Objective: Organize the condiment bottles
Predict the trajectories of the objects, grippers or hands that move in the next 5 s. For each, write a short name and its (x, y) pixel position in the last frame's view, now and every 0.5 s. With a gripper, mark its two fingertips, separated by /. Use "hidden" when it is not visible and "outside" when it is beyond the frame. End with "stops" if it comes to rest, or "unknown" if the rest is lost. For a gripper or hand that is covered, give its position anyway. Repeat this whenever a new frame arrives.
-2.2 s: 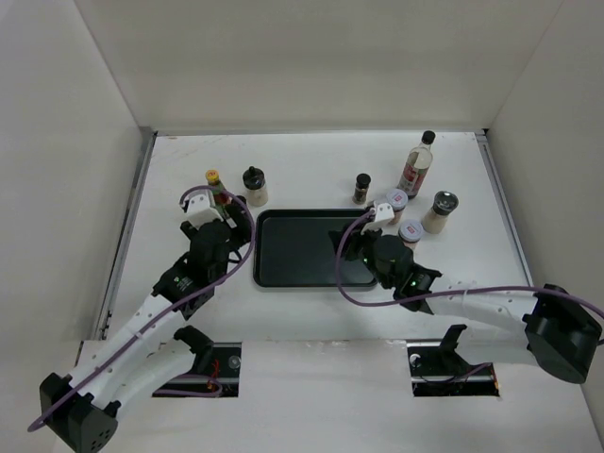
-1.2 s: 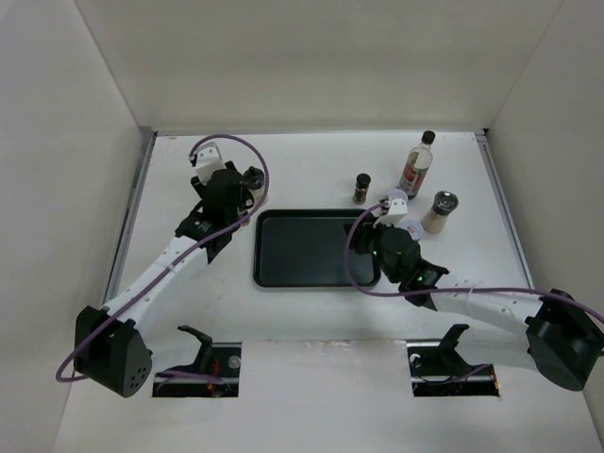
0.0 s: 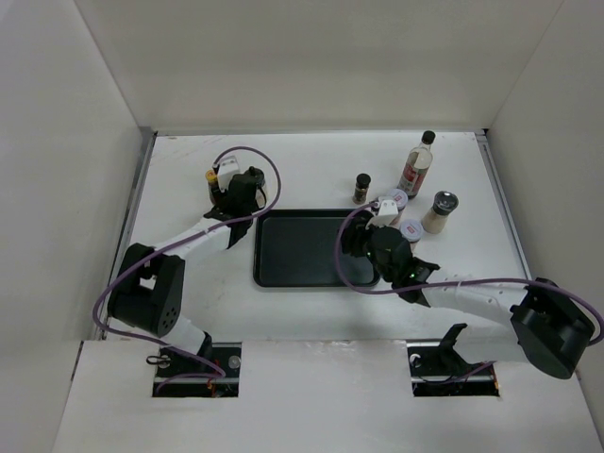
robot's left gripper: (231, 204)/(246, 200) (251, 201)/(267, 197) (267, 217)/(284, 216) (262, 215)/(289, 213) (236, 180)/(264, 173) (239, 185)/(265, 180) (242, 183)/(264, 180) (243, 168)/(266, 165) (287, 185)/(312, 186) (292, 210)/(315, 212) (291, 214)/(315, 216)
robot's right gripper: (339, 230)/(352, 228) (339, 229)/(352, 228) (343, 227)/(356, 225) (343, 225)/(357, 224) (340, 227)/(360, 225) (338, 229)/(360, 227) (334, 231)/(356, 228) (333, 233)/(355, 230) (360, 215)/(382, 218) stops

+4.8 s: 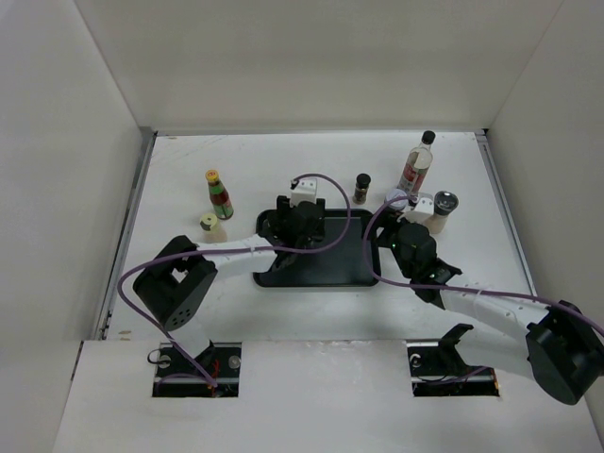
small black-capped spice bottle: (361, 189) (361, 189) (361, 189) hidden hidden hidden hidden hidden (326, 222) stops
robot's left gripper: (292, 213)/(315, 216) (292, 211)/(320, 213) (266, 213)/(289, 214) (239, 223)/(259, 218) (244, 225)/(263, 221) stops
robot's right gripper: (363, 216)/(385, 219) (371, 217)/(375, 217) (350, 201)/(370, 203) (352, 185)/(374, 188) (355, 182)/(370, 183) (360, 182)/(373, 183) (327, 206)/(339, 205) (321, 217)/(334, 215) (344, 195)/(350, 194) (415, 132)/(439, 140) (413, 145)/(436, 151)

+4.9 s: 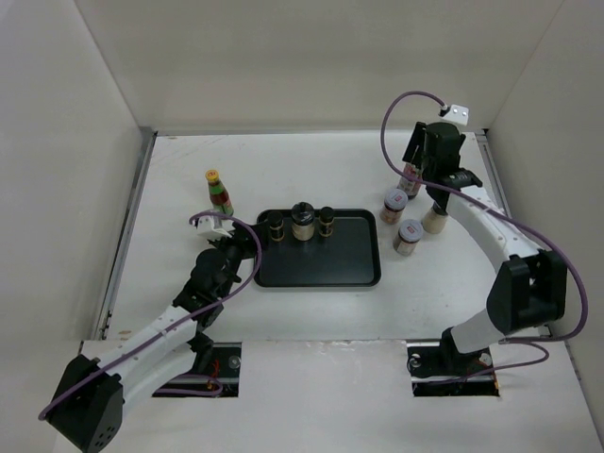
tall clear bottle with red label: (416, 166) (416, 166) (417, 167) (416, 159) (396, 155) (371, 182) (356, 202) stops
robot's left gripper: (247, 226)/(267, 222) (249, 228)/(269, 224) (249, 228)/(269, 224) (250, 228)/(269, 224) (249, 228)/(269, 223) (247, 225)/(266, 221) (247, 225)/(266, 221) (246, 225)/(266, 221) (220, 211)/(244, 201) (198, 190)/(226, 176) (202, 185)/(224, 176)
robot's right gripper: (414, 147)/(437, 153) (419, 138)/(436, 142) (424, 136)/(435, 139) (428, 128)/(439, 130) (394, 111)/(407, 112) (356, 156)/(369, 155) (354, 177)/(365, 176) (348, 181)/(372, 179) (382, 185)/(387, 185) (359, 223)/(379, 222) (353, 222)/(375, 221)

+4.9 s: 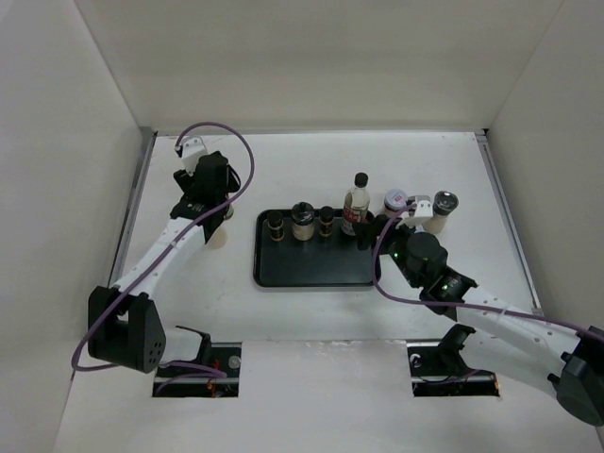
red and green sauce bottle with yellow cap: (219, 195) (219, 195) (218, 193) (228, 186) (251, 225) (270, 244) stops
robot's left gripper: (200, 187)/(223, 176) (202, 182)/(219, 174) (205, 179)/(217, 173) (209, 163)/(223, 158) (239, 204)/(254, 202) (261, 226)/(275, 226) (253, 234)/(281, 233) (215, 223)/(247, 212) (194, 230)/(221, 213) (198, 231)/(220, 216) (199, 225)/(213, 215)

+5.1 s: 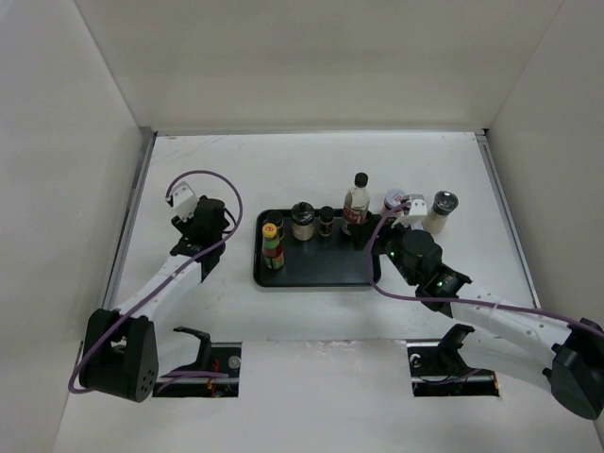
beige jar with pale yellow lid: hidden (250, 186) (311, 218) hidden hidden hidden hidden (305, 256) stops
robot's left gripper: (198, 226)/(212, 216) (207, 188)/(223, 179) (300, 215)/(320, 217) (305, 235)/(324, 238) (300, 244)/(318, 246) (295, 246)/(318, 248) (294, 235)/(326, 239) (267, 202)/(297, 203) (215, 229)/(238, 219) (207, 234)/(225, 222) (213, 237)/(229, 226)
robot's right gripper: (349, 224)/(372, 223) (349, 224)/(372, 223) (357, 220)/(379, 219) (358, 219)/(381, 218) (358, 219)/(381, 219) (358, 219)/(381, 219) (374, 216)/(380, 216) (406, 198)/(428, 206) (430, 192)/(459, 207) (432, 195)/(459, 209) (439, 196)/(459, 206)

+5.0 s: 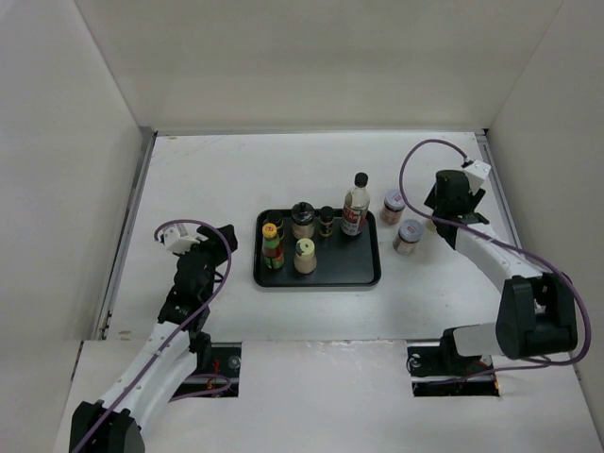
beige jar with pale yellow lid: (305, 256) (305, 256) (305, 256) (305, 256) (305, 256) (305, 256) (305, 256) (305, 256) (305, 256) (295, 257) (288, 259)
beige grinder with dark clear lid: (441, 212) hidden (353, 252) (334, 253) (330, 251) (330, 251) (330, 251) (330, 251) (330, 251) (319, 250) (308, 245)
robot's right gripper: (440, 196)/(460, 206) (422, 198)/(446, 206) (344, 238)/(367, 236) (321, 242)/(343, 239) (324, 231)/(351, 228) (400, 217)/(428, 229) (399, 228)/(423, 236) (397, 229)/(418, 235) (358, 248)/(379, 247) (335, 250)/(356, 248) (320, 244)/(346, 241)

